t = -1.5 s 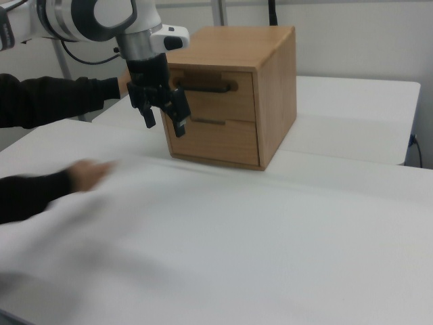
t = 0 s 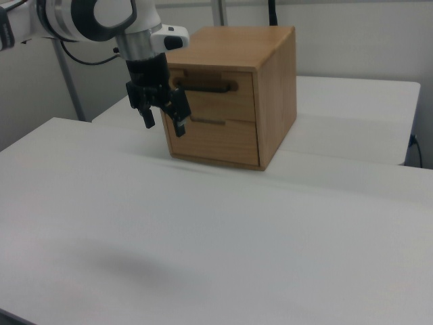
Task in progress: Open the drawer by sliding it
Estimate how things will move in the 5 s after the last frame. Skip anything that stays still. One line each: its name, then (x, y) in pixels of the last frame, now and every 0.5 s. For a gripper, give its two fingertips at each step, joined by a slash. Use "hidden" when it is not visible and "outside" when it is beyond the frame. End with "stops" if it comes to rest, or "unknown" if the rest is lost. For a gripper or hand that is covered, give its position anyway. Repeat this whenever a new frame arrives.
wooden drawer with black handle: (218, 85) (218, 85) (218, 85) (218, 85) (218, 85) (218, 85) (218, 85) (217, 86) (212, 91) (201, 103) (190, 114)
gripper: (182, 135)/(154, 127) (191, 130)/(167, 120) (194, 127)/(190, 102) (196, 109)/(202, 80) (197, 110)/(200, 84) (192, 100)/(193, 81) (198, 101)/(200, 86) (203, 94)/(204, 88) (199, 98)/(199, 93) (182, 114)/(183, 108) (169, 127)/(170, 121)

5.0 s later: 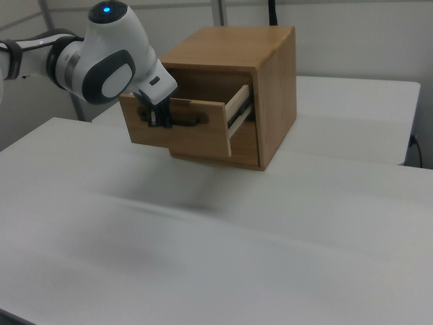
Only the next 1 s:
gripper: (169, 126)/(170, 121) (154, 135)/(155, 125) (131, 141)/(119, 118)

